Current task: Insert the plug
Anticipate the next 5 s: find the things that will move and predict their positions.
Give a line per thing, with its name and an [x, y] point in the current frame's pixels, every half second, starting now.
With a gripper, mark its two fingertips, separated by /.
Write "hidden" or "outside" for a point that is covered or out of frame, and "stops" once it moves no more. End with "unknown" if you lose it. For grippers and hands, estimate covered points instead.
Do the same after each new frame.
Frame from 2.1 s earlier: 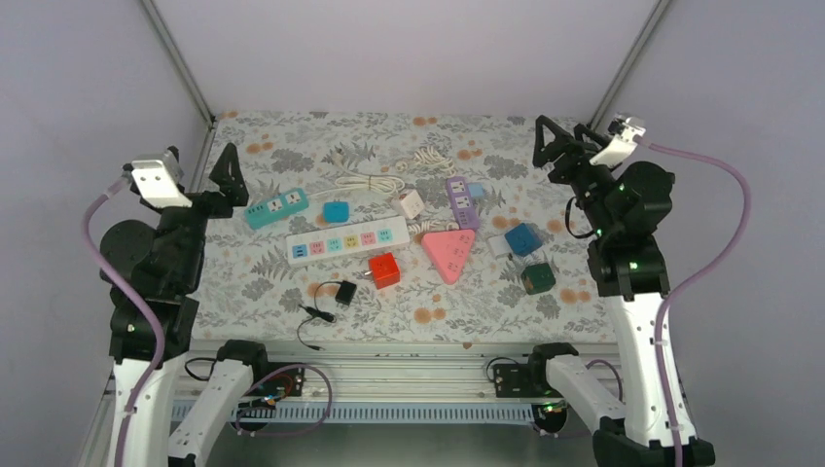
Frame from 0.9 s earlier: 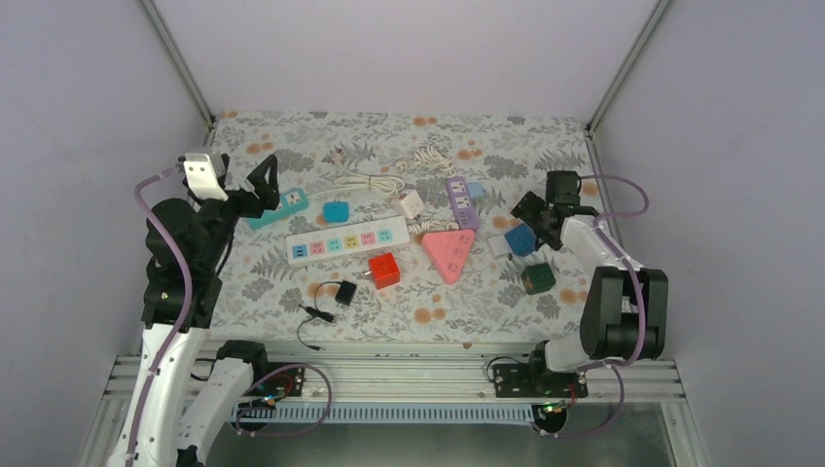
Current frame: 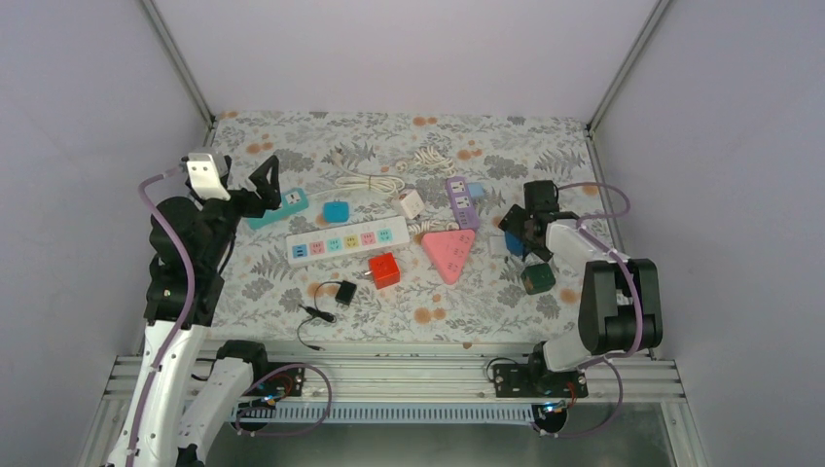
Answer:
dark blue cube plug adapter: [518, 240] [512, 240] [510, 239] [509, 239] [447, 199] [407, 199] [350, 200] [351, 193] [349, 196] [344, 181] [343, 167]
robot's left gripper: [229, 157]/[275, 158] [253, 162]/[295, 167] [259, 164]/[299, 169] [259, 164]/[299, 168] [281, 172]/[315, 173] [316, 194]/[338, 192] [334, 194]/[343, 196] [336, 186]/[339, 186] [339, 190]/[341, 189] [330, 172]/[339, 179] [314, 145]/[337, 173]
robot's right gripper: [508, 223]/[539, 246] [501, 222]/[533, 240] [494, 233]/[531, 242] [503, 233]/[528, 237] [463, 197]/[486, 203] [384, 204]/[395, 207] [355, 196]/[356, 200] [356, 189]/[354, 194] [354, 191]/[352, 197] [359, 178]/[370, 170] [358, 146]/[369, 165]

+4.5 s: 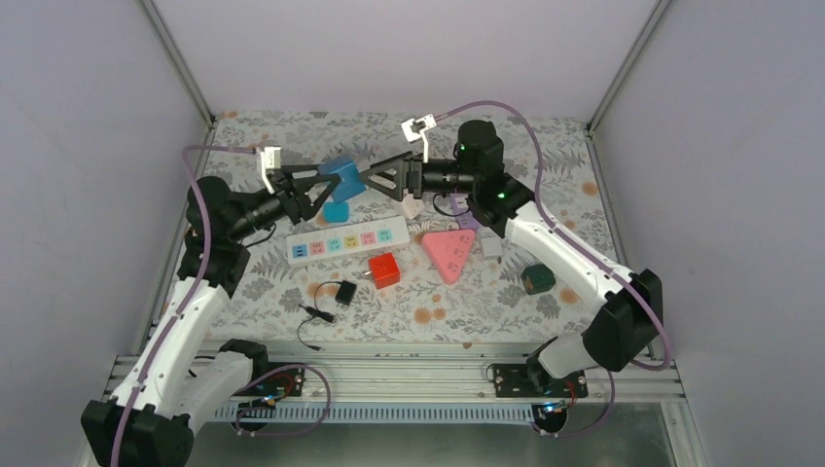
dark blue cube plug adapter: [342, 178] [343, 167] [345, 155] [346, 149] [349, 142] [362, 138] [373, 168] [360, 211] [348, 230] hidden hidden
robot's left gripper: [325, 167]/[337, 177] [315, 144]/[339, 174] [333, 143]/[352, 168] [343, 148]/[355, 168] [342, 140]/[360, 170] [284, 106]/[336, 133] [255, 172]/[303, 168] [223, 207]/[271, 196] [213, 211]/[260, 196] [198, 217]/[245, 199] [195, 221]/[242, 202]
robot's right gripper: [360, 177]/[371, 169] [357, 142]/[368, 164] [345, 116]/[361, 151] [345, 134]/[362, 164] [344, 137]/[356, 158] [367, 119]/[384, 127] [367, 181]/[389, 175] [360, 207]/[383, 199] [327, 240]/[350, 231] [312, 240]/[336, 234] [310, 240]/[334, 234]

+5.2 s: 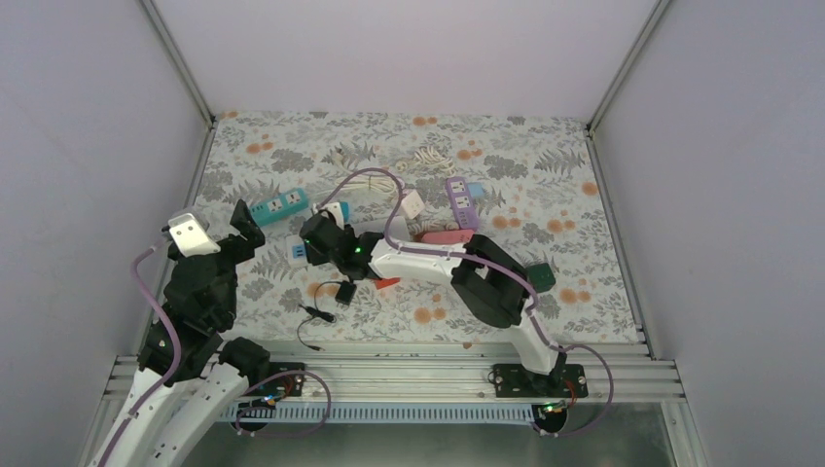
robot's left gripper: [196, 221]/[242, 201] [196, 221]/[242, 201] [196, 220]/[242, 201] [197, 221]/[243, 201] [198, 220]/[244, 201] [199, 220]/[245, 200] [200, 220]/[246, 200] [201, 220]/[246, 200] [201, 220]/[247, 200] [204, 219]/[249, 200] [220, 214]/[265, 195]

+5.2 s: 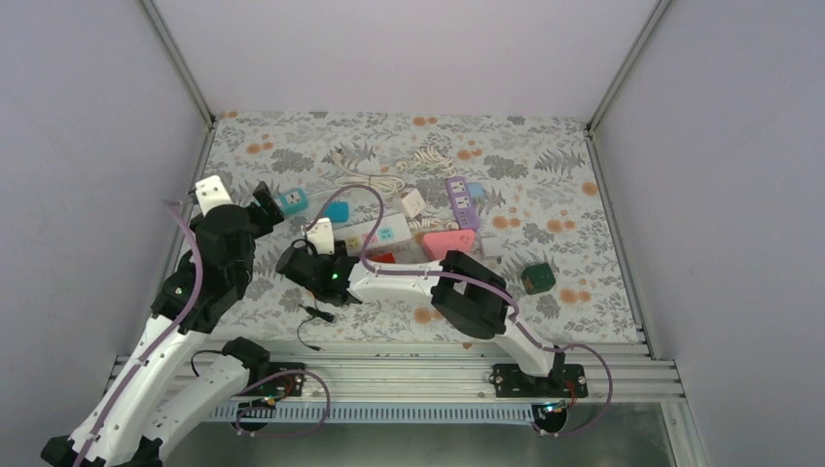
red cube plug adapter: [384, 270] hidden hidden [384, 270] [384, 270] [384, 270] [384, 270] [384, 270] hidden hidden [373, 228]
robot's left gripper: [218, 204]/[264, 184] [219, 190]/[266, 171] [217, 187]/[265, 168] [213, 187]/[261, 168] [211, 186]/[258, 166] [204, 180]/[252, 159] [216, 191]/[262, 176] [240, 202]/[284, 194] [254, 197]/[296, 190] [266, 200]/[305, 191] [305, 200]/[335, 190]
robot's right gripper: [309, 250]/[334, 246] [310, 250]/[335, 243] [312, 251]/[337, 244] [313, 254]/[337, 247] [311, 252]/[335, 244] [316, 259]/[353, 244] [356, 251]/[397, 242] [381, 279]/[420, 271] [368, 277]/[402, 267] [374, 274]/[397, 266] [368, 234]/[392, 224]

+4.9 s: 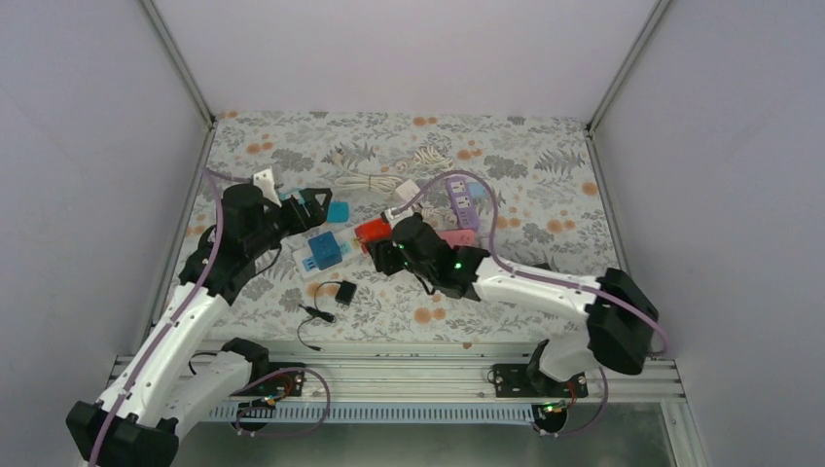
red cube plug adapter: [374, 235] [369, 186] [347, 184] [350, 186] [357, 176] [359, 190] [354, 190] [347, 187] [340, 169] [335, 167] [340, 173]
robot's left gripper: [297, 202]/[330, 192] [329, 209]/[337, 184] [340, 196]/[330, 163] [344, 194]/[335, 170] [341, 168]/[351, 163] [347, 172]/[356, 186] [342, 166]/[342, 188] [343, 164]/[343, 181] [332, 148]/[331, 158] [326, 145]/[325, 156] [319, 146]/[322, 157]
robot's right gripper: [368, 243]/[392, 234] [365, 201]/[388, 191] [345, 199]/[366, 186] [343, 205]/[366, 184] [360, 219]/[389, 191] [369, 208]/[388, 193] [369, 207]/[368, 190] [357, 189]/[363, 177] [345, 188]/[343, 180] [346, 177]/[336, 170] [336, 175]/[331, 171]

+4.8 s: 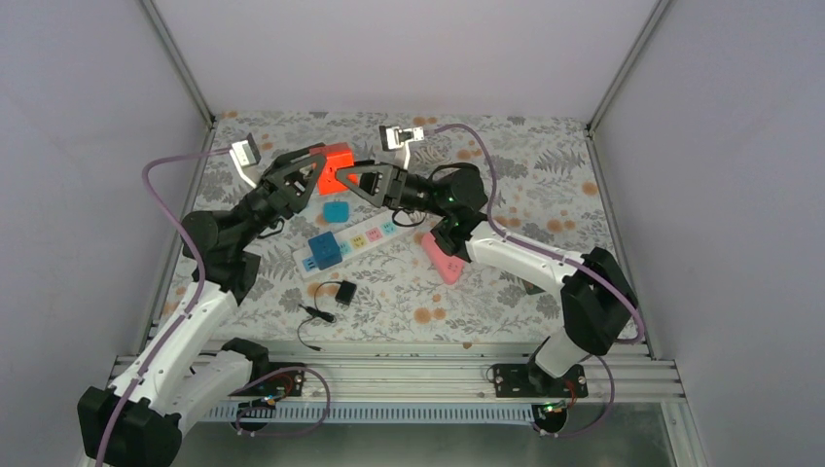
red cube plug adapter: [334, 168] [347, 178] [365, 203] [366, 221] [358, 231] [357, 232] [356, 233] [356, 233] hidden hidden hidden
robot's left gripper: [323, 147]/[323, 157] [292, 149]/[316, 146] [229, 201]/[272, 188] [220, 217]/[265, 203] [215, 221]/[261, 207] stops
robot's right gripper: [337, 173]/[330, 169] [345, 180]/[351, 175] [366, 207]/[387, 199] [353, 235]/[375, 225] [351, 239]/[374, 228] [350, 239]/[373, 229] [349, 240]/[372, 230] [347, 238]/[371, 230] [348, 241]/[372, 234] stops

